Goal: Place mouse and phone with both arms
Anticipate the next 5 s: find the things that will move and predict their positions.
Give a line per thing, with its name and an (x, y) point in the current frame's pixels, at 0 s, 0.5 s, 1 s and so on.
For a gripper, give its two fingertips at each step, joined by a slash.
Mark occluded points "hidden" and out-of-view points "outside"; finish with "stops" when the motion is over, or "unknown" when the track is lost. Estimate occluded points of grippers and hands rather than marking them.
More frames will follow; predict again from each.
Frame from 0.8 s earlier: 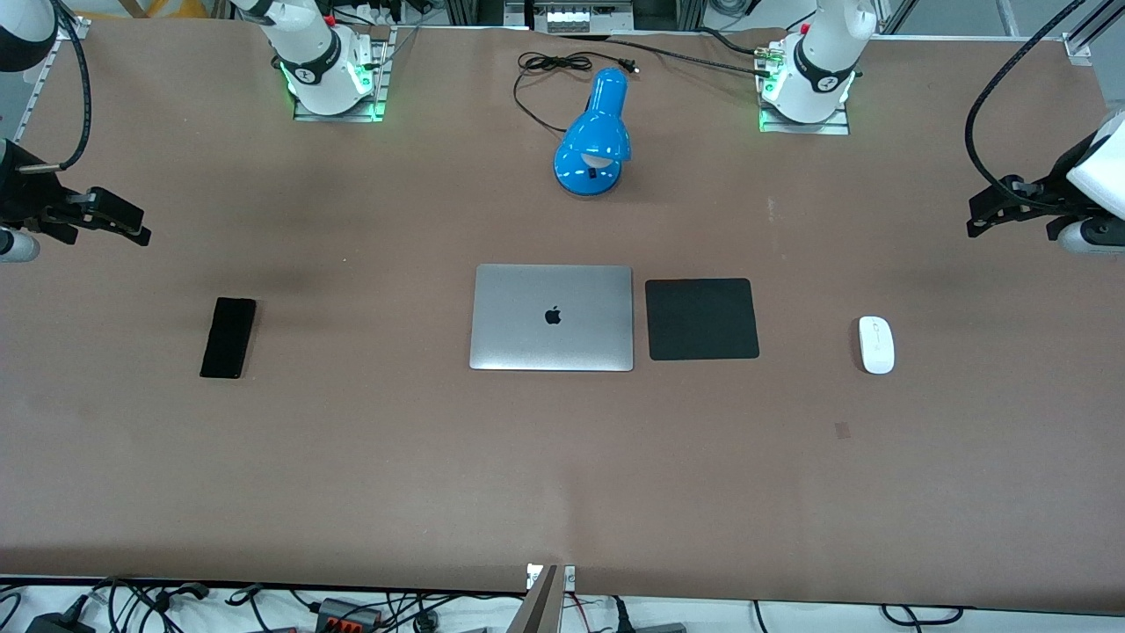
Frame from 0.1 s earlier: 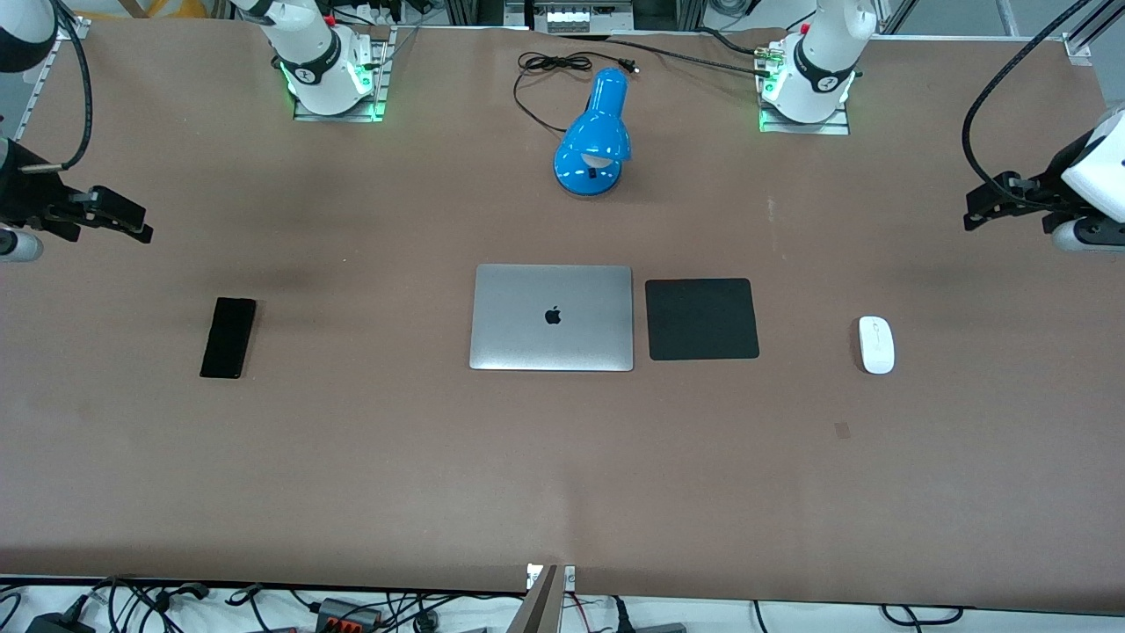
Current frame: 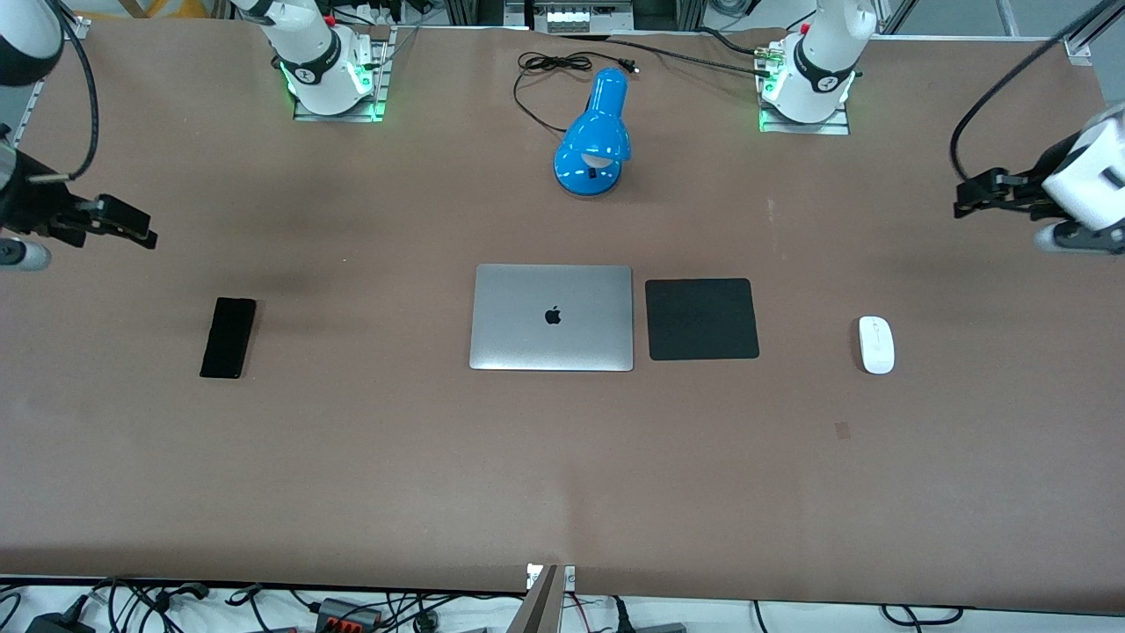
black phone: (228, 338) (228, 338) (228, 338) (228, 338) (228, 338) (228, 338) (229, 338) (257, 336) (319, 334) (374, 331) (412, 327)
white computer mouse: (875, 345) (875, 345) (875, 345) (875, 345) (875, 345) (866, 342) (813, 331) (748, 320) (720, 317) (705, 315) (705, 315)
robot's left gripper: (958, 211)/(1027, 214) (928, 265)/(985, 264) (885, 329)/(935, 328) (857, 346)/(903, 348) (858, 346)/(897, 348) (859, 342)/(889, 345) (790, 328)/(821, 337) (716, 319)/(746, 322) (688, 317)/(719, 316) (708, 321)/(754, 320) (845, 336)/(901, 336)
robot's right gripper: (86, 241)/(151, 243) (145, 289)/(201, 290) (169, 318)/(219, 322) (188, 325)/(233, 331) (202, 330)/(245, 338) (207, 333)/(249, 341) (209, 332)/(251, 340) (215, 334)/(249, 340) (269, 340)/(308, 339) (362, 331)/(399, 330) (399, 326)/(435, 326)

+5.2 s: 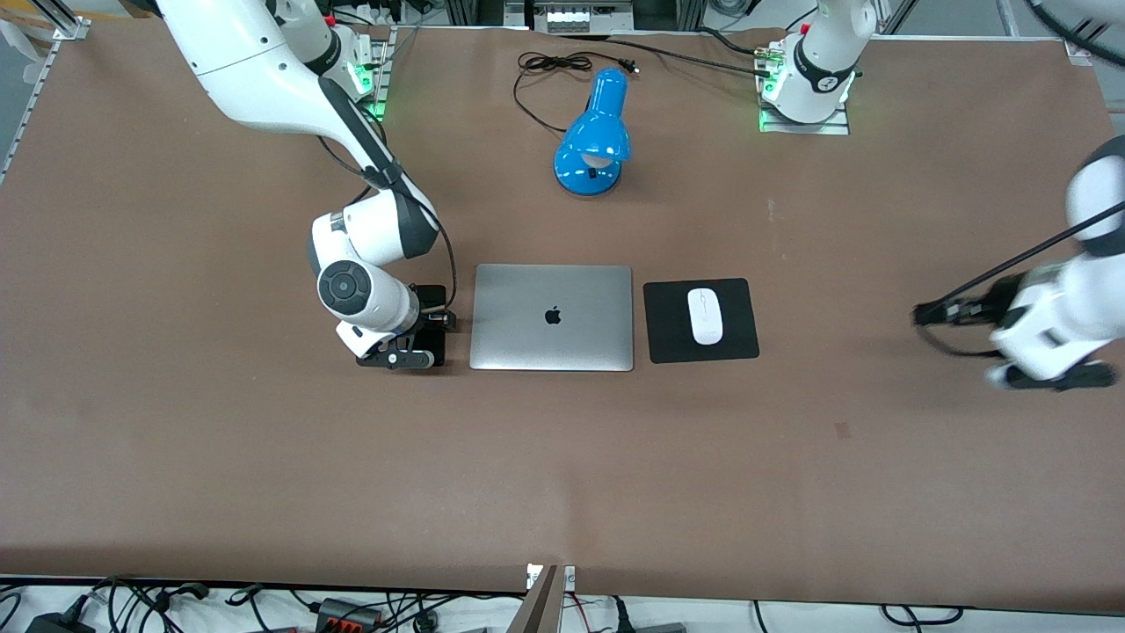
robot's left gripper: (913, 318)/(974, 316) (971, 257)/(1043, 255) (954, 245)/(1022, 243) (946, 235)/(1014, 233) (944, 232)/(1011, 230) (956, 226)/(1027, 224) (954, 225)/(1025, 224) (953, 224)/(1024, 223) (945, 224)/(1016, 224) stops
robot's right gripper: (407, 325)/(443, 325) (414, 321)/(450, 324) (403, 328)/(448, 333) (317, 334)/(371, 341) (167, 331)/(229, 337) (37, 296)/(110, 299) (57, 267)/(125, 270) (71, 252)/(137, 254) (72, 252)/(138, 254) (76, 248)/(142, 249) (71, 243)/(138, 245)

